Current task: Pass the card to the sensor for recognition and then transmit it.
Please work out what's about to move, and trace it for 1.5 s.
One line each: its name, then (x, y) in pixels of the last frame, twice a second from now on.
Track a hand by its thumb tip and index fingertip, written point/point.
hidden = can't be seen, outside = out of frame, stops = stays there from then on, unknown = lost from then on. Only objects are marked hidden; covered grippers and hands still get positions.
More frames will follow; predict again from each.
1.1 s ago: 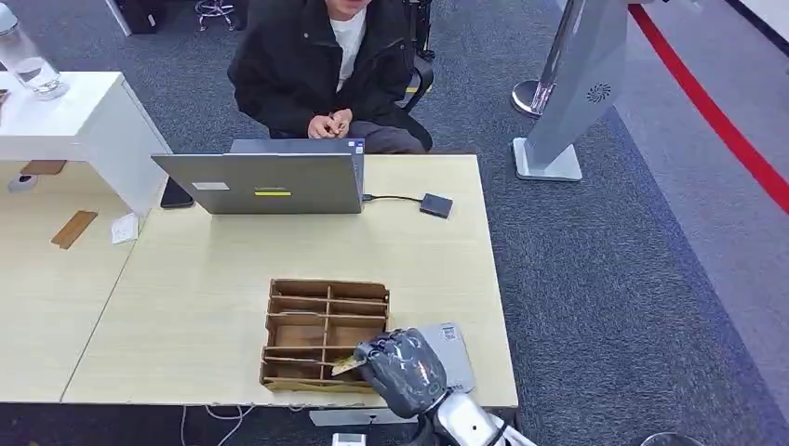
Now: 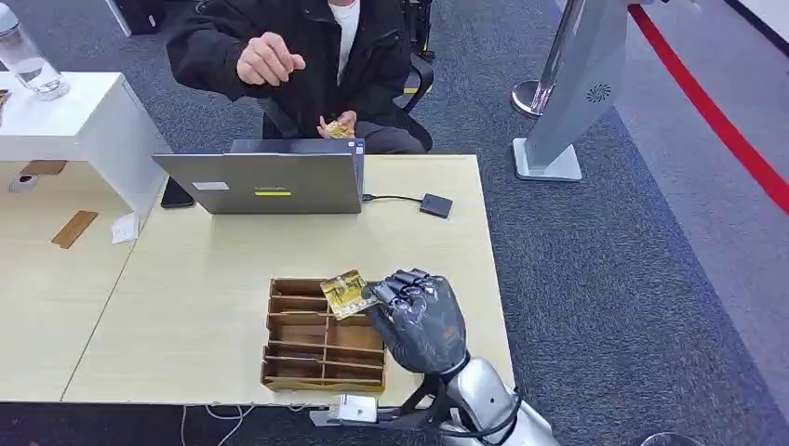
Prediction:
yellow card: (349, 294) (350, 248) (347, 230) (345, 212)
gray robot hand: (366, 299)/(370, 288) (369, 255)/(371, 243) (366, 237)/(370, 225) (365, 217)/(367, 203)
human hand on the left: (302, 65)/(288, 74) (318, 177)/(320, 205) (333, 212)/(346, 210) (327, 203)/(337, 197)

